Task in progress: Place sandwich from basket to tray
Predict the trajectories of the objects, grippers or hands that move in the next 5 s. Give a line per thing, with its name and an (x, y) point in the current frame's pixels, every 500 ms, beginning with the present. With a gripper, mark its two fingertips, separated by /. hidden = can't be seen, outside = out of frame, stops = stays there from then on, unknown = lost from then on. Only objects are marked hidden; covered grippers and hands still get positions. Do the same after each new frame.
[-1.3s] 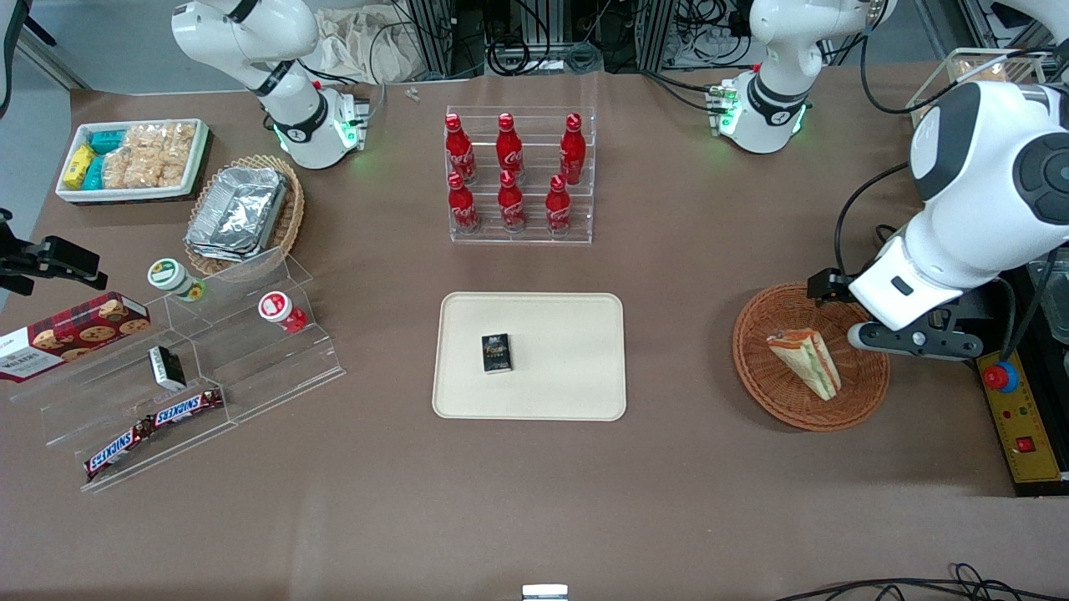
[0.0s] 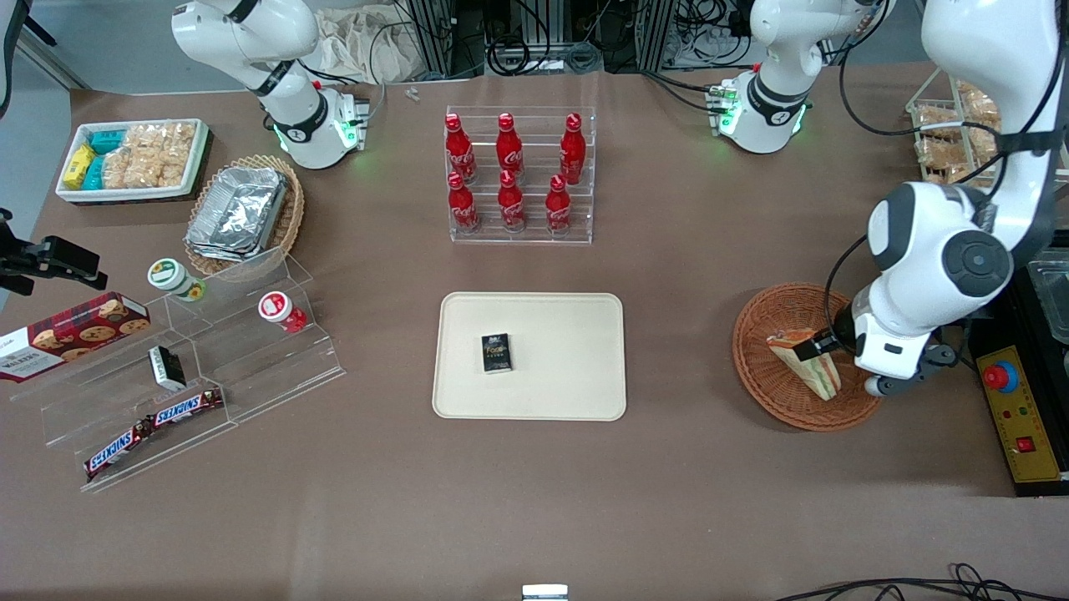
wrapped triangular sandwich: (807, 361) (807, 361) (807, 361) (806, 360) (793, 350) (780, 340) (770, 332) hidden hidden hidden hidden
right gripper: (797, 347)/(802, 359) (800, 348)/(800, 362) (804, 349)/(797, 365) (806, 350)/(794, 366) (783, 327)/(776, 343) (760, 305)/(758, 320) (725, 293)/(725, 306) (649, 321)/(636, 326) (601, 341)/(580, 341) (599, 347)/(578, 347) (614, 336)/(592, 336)

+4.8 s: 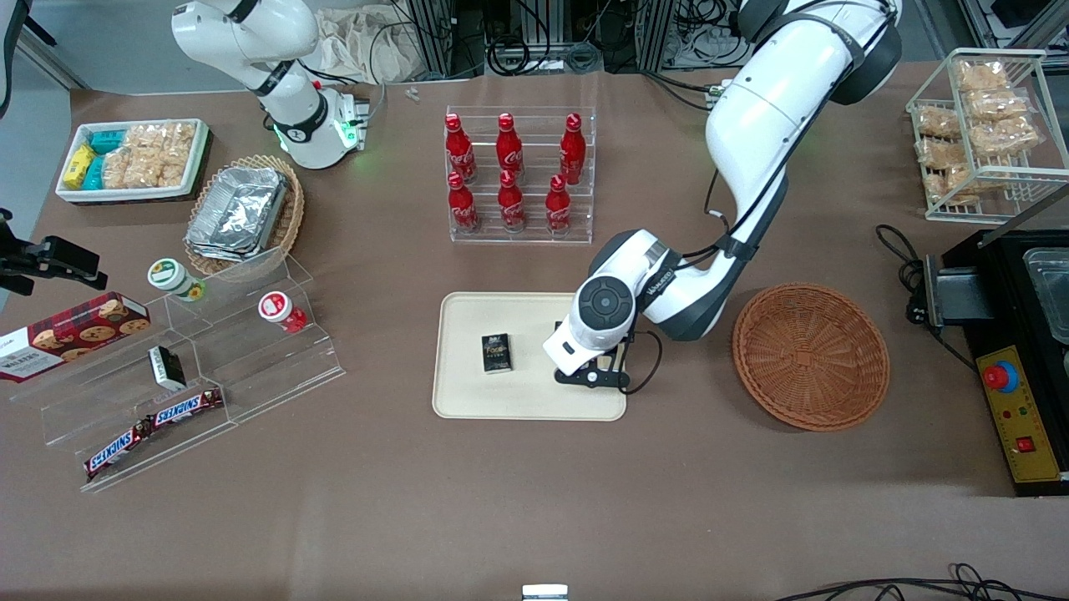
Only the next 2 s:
right gripper: (598, 351)/(576, 351) (637, 315)/(616, 315) (677, 280)/(658, 280) (779, 266)/(773, 277) (833, 259)/(833, 275)

